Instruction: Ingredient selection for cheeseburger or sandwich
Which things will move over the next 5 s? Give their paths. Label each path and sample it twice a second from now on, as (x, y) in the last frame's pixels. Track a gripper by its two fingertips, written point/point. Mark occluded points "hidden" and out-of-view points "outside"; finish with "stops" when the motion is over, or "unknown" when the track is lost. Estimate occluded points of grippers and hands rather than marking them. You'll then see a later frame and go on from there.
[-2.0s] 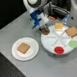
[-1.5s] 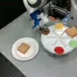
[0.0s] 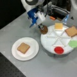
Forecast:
brown burger patty: (44, 30) (41, 26) (35, 28) (29, 30) (22, 36) (22, 40) (22, 43) (22, 43) (21, 45) (21, 46) (21, 46)
gripper: (42, 30)/(43, 30) (39, 26)/(40, 26) (35, 24)/(35, 24) (27, 31)/(27, 31) (19, 37)/(19, 37) (20, 40)/(20, 40) (21, 43)/(21, 43) (20, 43)/(20, 43) (20, 45)/(20, 45) (20, 46)/(20, 46) (20, 46)/(20, 46)

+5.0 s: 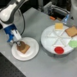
brown burger patty: (21, 46) (24, 49) (25, 50) stops
gripper: (20, 46)/(20, 46) (19, 46)/(20, 46) (18, 46)/(21, 46) (18, 44)/(20, 44) (19, 40)/(21, 41) (24, 38)/(27, 41) (32, 32)/(37, 37) (40, 31)/(48, 36) (46, 34)/(55, 39) (50, 33)/(59, 38) (52, 30)/(61, 34)

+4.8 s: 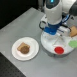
yellow cheese slice: hidden hidden hidden hidden hidden hidden hidden hidden hidden (48, 29) (47, 30)
red tomato slice: (59, 50) (59, 50) (59, 50) (59, 50) (59, 50) (59, 50) (59, 50) (62, 49) (67, 48) (71, 46) (73, 45)
green lettuce leaf: (74, 44) (74, 44) (74, 44) (74, 44) (74, 44) (74, 44) (74, 44) (74, 41) (74, 37) (73, 34) (72, 32)
gripper: (51, 31)/(61, 35) (52, 31)/(62, 36) (52, 33)/(62, 38) (53, 34)/(63, 39) (54, 35)/(64, 39) (54, 35)/(63, 39) (54, 36)/(63, 40) (54, 36)/(64, 39) (53, 38)/(63, 38) (52, 40)/(61, 37) (53, 42)/(61, 36)

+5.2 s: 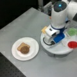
yellow cheese slice: (46, 30) (47, 30) hidden hidden hidden (50, 28) stops
red tomato slice: (73, 45) (73, 45) (69, 48) stops
green lettuce leaf: (72, 32) (73, 32) (74, 36) stops
gripper: (53, 42)/(61, 36) (52, 41)/(61, 36) (51, 39)/(62, 37) (51, 38)/(62, 36) (51, 33)/(62, 33) (48, 25)/(60, 27) (44, 17)/(53, 21) (42, 13)/(48, 18) (42, 14)/(48, 18) (42, 17)/(49, 18) (43, 21)/(49, 21)

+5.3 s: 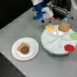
gripper: (44, 23)/(50, 23) (45, 25)/(50, 24) (46, 25)/(51, 25) (46, 25)/(51, 25) (46, 27)/(51, 26) (47, 27)/(52, 25) (47, 28)/(52, 25) (47, 28)/(52, 25) (47, 28)/(52, 26) (47, 28)/(51, 26) (47, 28)/(50, 27)

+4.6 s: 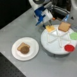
yellow cheese slice: (50, 28) (50, 28) (50, 28) (48, 27) (46, 26) (43, 24) (41, 27) (33, 34) (26, 41) (23, 44) (24, 44)
gripper: (46, 28)/(51, 26) (47, 28)/(50, 27) (48, 27)/(48, 27) (47, 27)/(47, 27) (43, 25)/(43, 25) (41, 23)/(41, 23) (39, 25)/(39, 25) (31, 34)/(31, 34) (24, 40)/(24, 40) (21, 43)/(21, 43) (22, 44)/(22, 43)

